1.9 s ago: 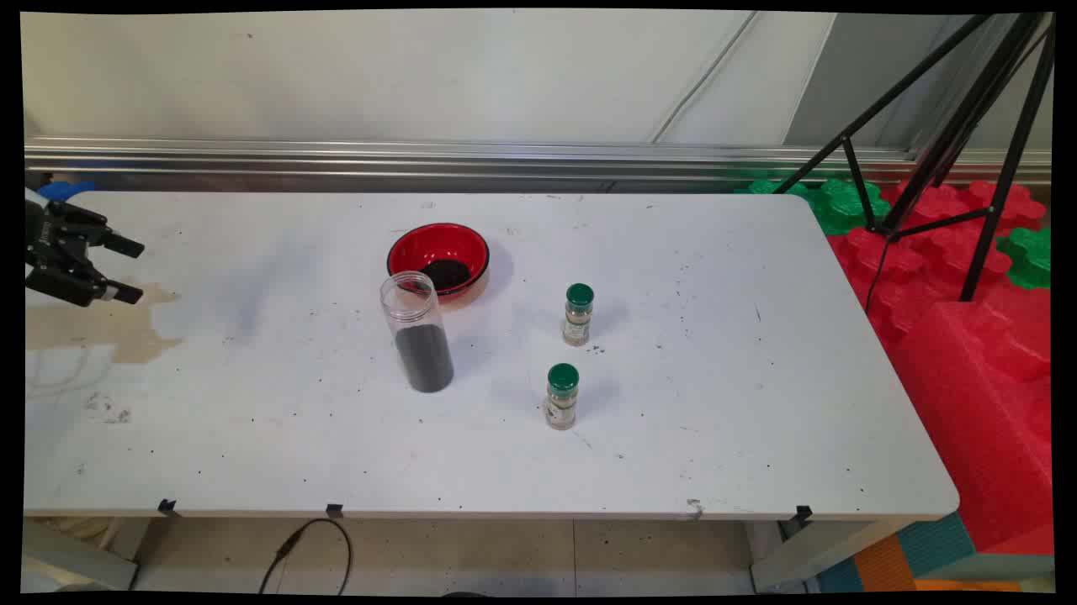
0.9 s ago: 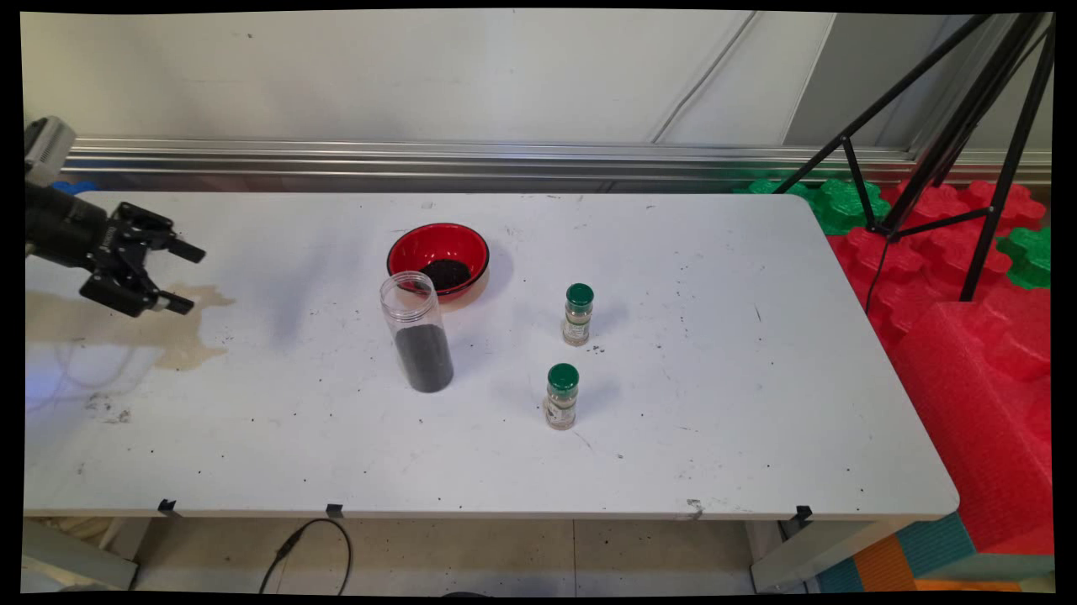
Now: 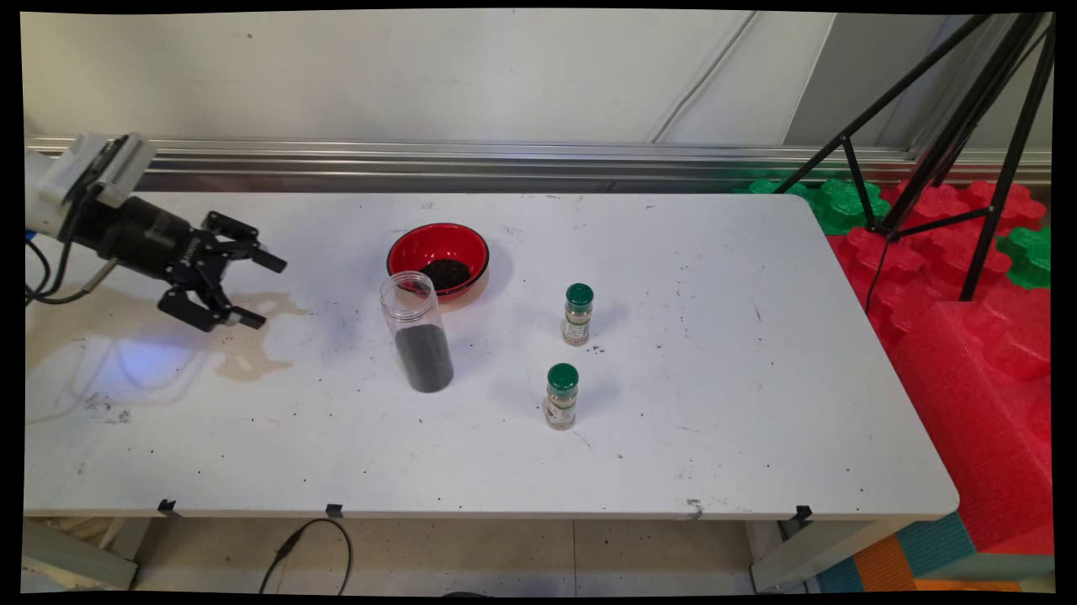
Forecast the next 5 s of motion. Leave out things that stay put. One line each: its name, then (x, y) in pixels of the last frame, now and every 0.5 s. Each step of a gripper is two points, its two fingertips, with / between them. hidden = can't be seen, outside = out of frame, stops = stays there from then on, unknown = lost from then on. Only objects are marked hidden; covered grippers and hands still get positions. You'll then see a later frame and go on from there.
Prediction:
clear bottle of dark grains: (419, 333) (419, 333) (419, 333) (419, 333) (421, 333) (424, 334) (426, 334) (428, 332) (430, 320) (433, 280) (436, 229)
black two-finger gripper: (284, 267)/(262, 323) (331, 268)/(309, 325) (375, 272)/(352, 333) (408, 285)/(385, 345) (427, 293)/(405, 353) (440, 300)/(420, 359) (449, 305)/(433, 361) (448, 308)/(440, 354) (448, 294)/(446, 339) (451, 248)/(451, 295) (448, 192)/(456, 239)

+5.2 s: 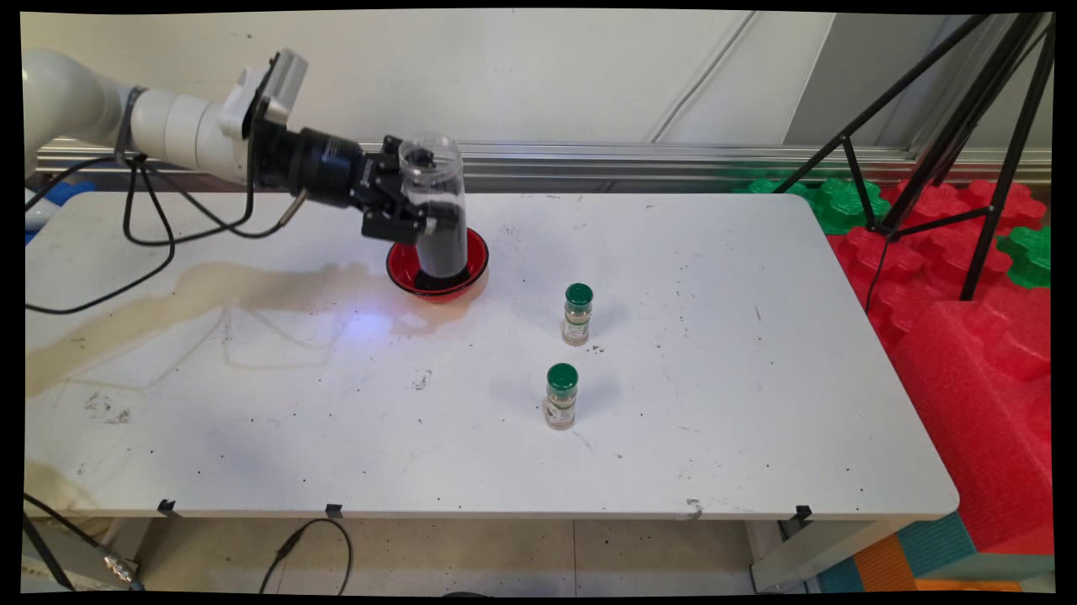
clear bottle of dark grains: (436, 207) (436, 159) (434, 131) (431, 124) (430, 126) (428, 131) (427, 135) (426, 140) stops
black two-finger gripper: (444, 166)/(458, 215) (441, 118)/(459, 165) (437, 92)/(458, 140) (437, 89)/(454, 131) (440, 97)/(449, 136) (442, 106)/(447, 145) (444, 113)/(445, 154) (446, 120)/(443, 163) (450, 128)/(444, 168) stops

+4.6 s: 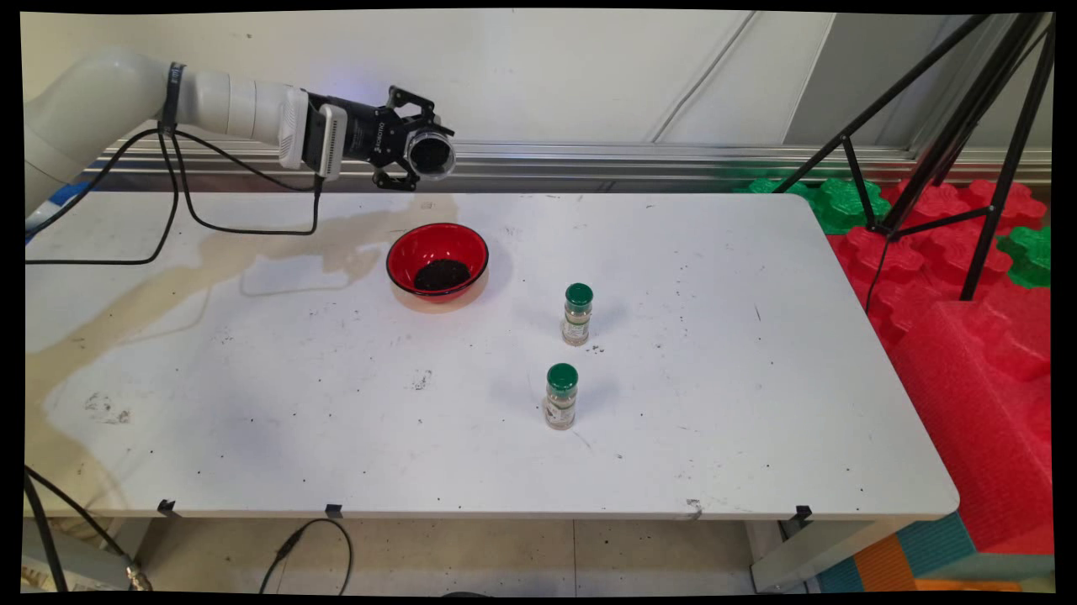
black two-finger gripper: (454, 133)/(446, 168) (455, 134)/(446, 163) (456, 134)/(447, 158) (456, 135)/(448, 153) (456, 137)/(448, 150) stops

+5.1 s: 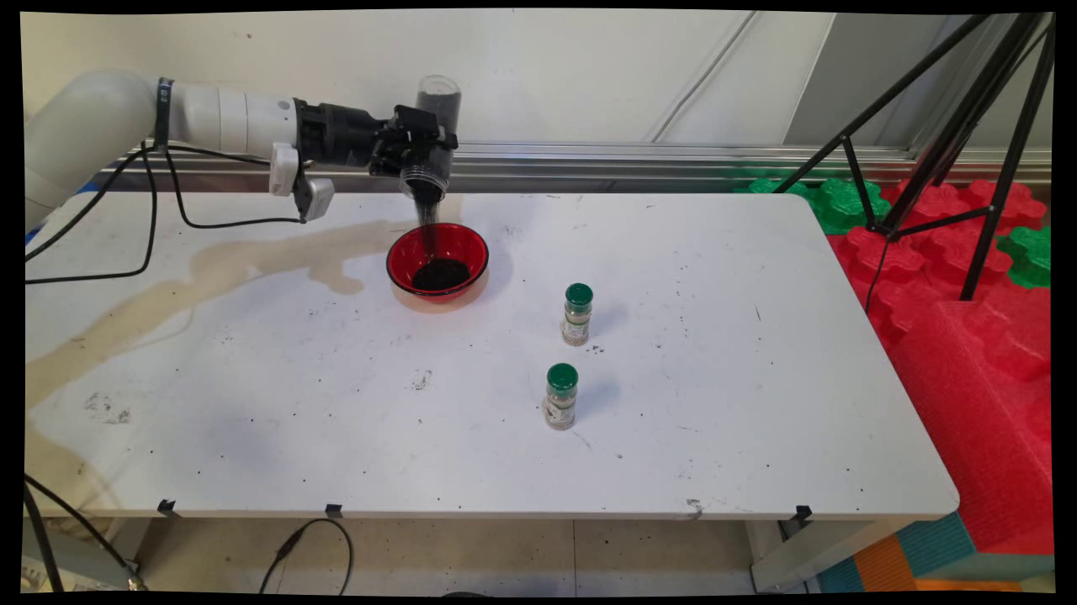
clear bottle of dark grains: (433, 140) (433, 138) (432, 139) (431, 140) (431, 140) (429, 143) (426, 145) (422, 148) (419, 148) (415, 139) (411, 129)
black two-finger gripper: (458, 143)/(449, 143) (458, 143)/(449, 141) (457, 144)/(449, 141) (456, 145)/(449, 141) (456, 145)/(449, 143) (454, 145)/(448, 148) (452, 142)/(445, 155) (449, 139)/(442, 164) (444, 131)/(439, 171) (438, 119)/(434, 163) (430, 103)/(434, 149)

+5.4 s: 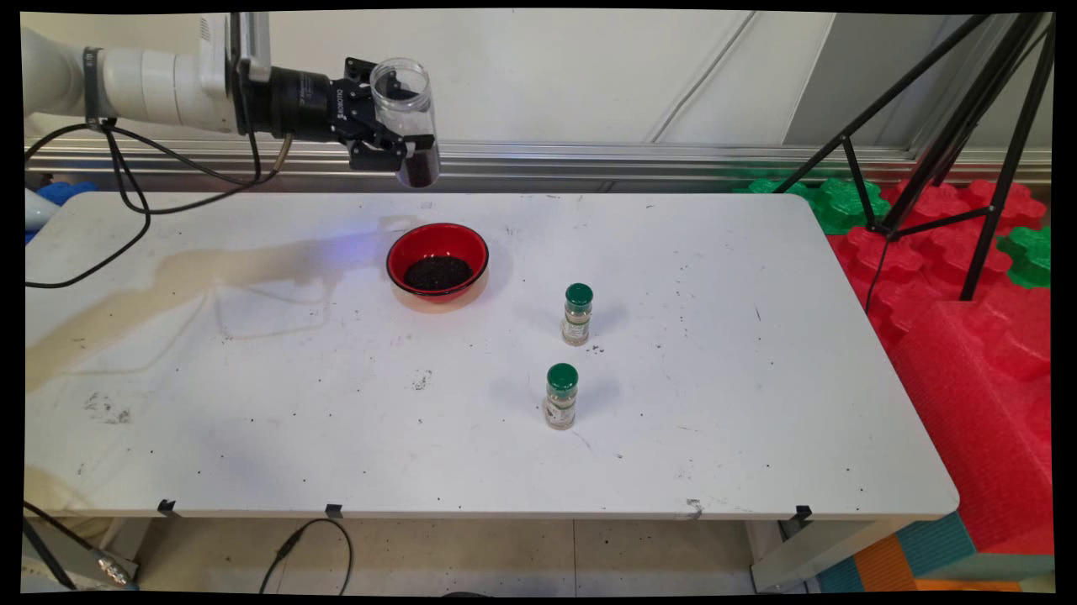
clear bottle of dark grains: (409, 123) (404, 130) (400, 153) (392, 192) (388, 238) (393, 277) (407, 309) (422, 330) (429, 340) stops
black two-finger gripper: (424, 96)/(433, 143) (426, 110)/(432, 140) (425, 133)/(426, 159) (417, 170)/(413, 197) (412, 213)/(407, 248) (414, 250)/(412, 291) (424, 281)/(424, 326) (439, 304)/(439, 349) (448, 315)/(447, 360) (452, 319)/(450, 368) (454, 321)/(451, 373)

